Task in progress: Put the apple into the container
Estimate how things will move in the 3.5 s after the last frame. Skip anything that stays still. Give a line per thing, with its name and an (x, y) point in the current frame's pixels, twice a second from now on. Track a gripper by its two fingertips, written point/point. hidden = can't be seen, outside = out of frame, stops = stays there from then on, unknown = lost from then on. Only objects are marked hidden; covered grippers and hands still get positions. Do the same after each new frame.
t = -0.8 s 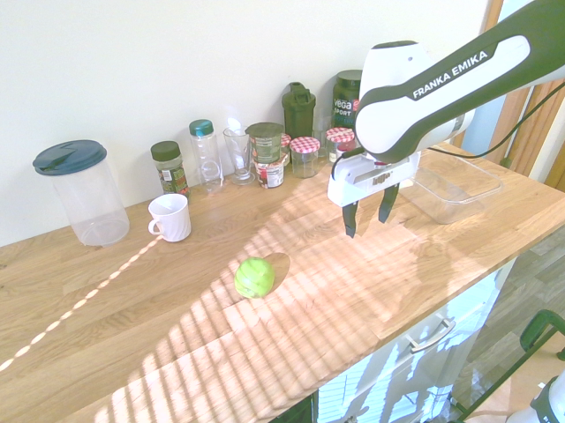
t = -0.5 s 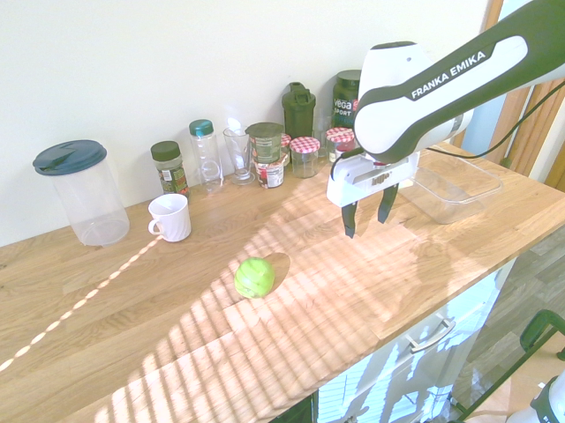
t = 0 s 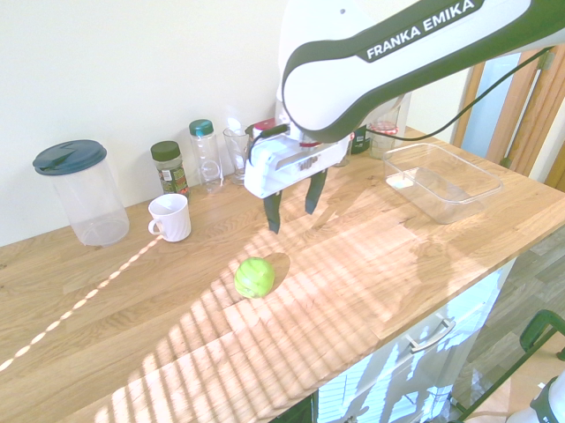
green apple: (254, 278) (254, 278) (254, 278) (254, 279) (274, 246) (329, 178) (394, 171) (447, 167)
robot gripper: (275, 233)/(310, 213) (238, 273)/(271, 246) (241, 293)/(270, 263) (246, 306)/(272, 275) (265, 271)/(291, 246) (315, 199)/(345, 182) (380, 190)/(408, 179) (433, 182)/(458, 175)

